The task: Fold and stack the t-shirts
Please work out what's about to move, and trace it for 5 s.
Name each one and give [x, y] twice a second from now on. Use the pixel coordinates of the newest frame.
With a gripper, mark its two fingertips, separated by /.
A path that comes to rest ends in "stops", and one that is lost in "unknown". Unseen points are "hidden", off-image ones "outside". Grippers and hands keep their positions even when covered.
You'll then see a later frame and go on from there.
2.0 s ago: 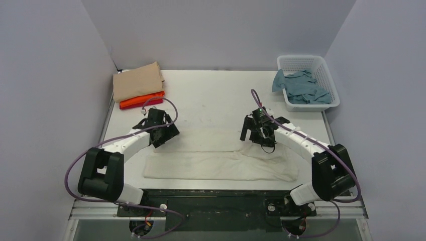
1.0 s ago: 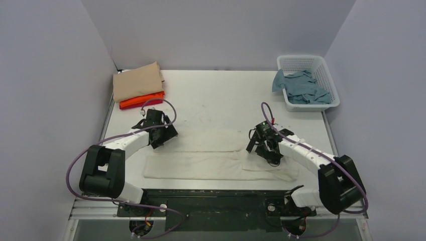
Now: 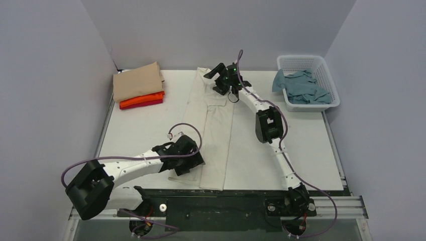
cream t-shirt: [209, 130] [208, 129] [208, 129] [208, 129] [208, 130] [208, 130] [209, 116] [210, 111] stops
robot's left gripper: [189, 171]/[205, 163] [199, 171]/[217, 168] [162, 163]/[178, 154] [174, 174]/[177, 172] [178, 177]/[178, 176] [180, 176]/[180, 176] [188, 141]/[188, 141] [191, 115]/[191, 115] [186, 114]/[193, 109] [171, 115]/[184, 107] [176, 142]/[184, 136]
robot's right gripper: [204, 76]/[212, 86] [204, 77]/[215, 86] [229, 88]/[246, 94] [221, 167]/[236, 168] [220, 186]/[230, 187] [224, 185]/[224, 185] [219, 145]/[219, 145] [225, 123]/[225, 123] [224, 117]/[227, 118] [229, 118]/[243, 124] [227, 143]/[235, 147]

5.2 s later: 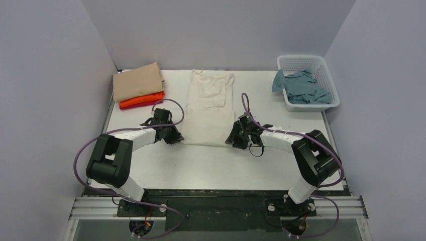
cream t-shirt: [209, 109] [210, 123] [210, 140] [209, 148] [209, 143] [208, 140] [208, 138] stops
robot's left gripper: [181, 140]/[183, 138] [183, 144]/[183, 144] [177, 156]/[177, 156] [175, 160]/[175, 160] [177, 138]/[177, 138] [175, 127]/[175, 127] [181, 114]/[181, 114] [176, 108]/[188, 101] [175, 110]/[188, 104] [193, 112]/[205, 107] [185, 119]/[198, 113]
robot's right gripper: [227, 143]/[231, 145] [229, 148]/[229, 148] [234, 172]/[234, 172] [235, 174]/[235, 174] [236, 152]/[236, 152] [235, 143]/[235, 143] [236, 129]/[236, 129] [235, 115]/[244, 122] [224, 116]/[236, 121] [218, 110]/[228, 117] [225, 109]/[235, 116]

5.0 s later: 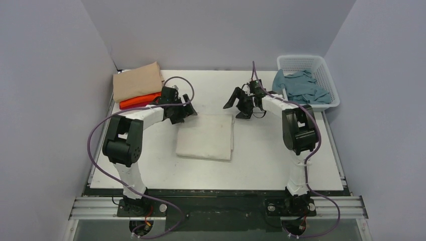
cream t-shirt: [205, 136] [205, 136] [206, 137] [207, 135] [199, 116] [179, 87] [164, 74] [155, 66] [144, 70] [140, 73] [139, 75]
robot's left gripper: [183, 119]/[196, 113] [169, 119]/[184, 113] [177, 138]/[191, 134] [189, 134]/[189, 134] [182, 97]/[182, 97] [163, 64]/[164, 64] [157, 54]/[157, 54] [140, 47]/[140, 47] [122, 62]/[123, 62] [103, 72]/[118, 66] [142, 86]/[160, 78]
robot's right gripper: [225, 108]/[235, 115] [243, 108]/[259, 115] [253, 127]/[270, 133] [258, 131]/[275, 137] [260, 133]/[279, 138] [260, 132]/[279, 137] [261, 133]/[280, 137] [262, 133]/[280, 137] [263, 135]/[282, 140] [264, 134]/[283, 139] [270, 130]/[289, 138]

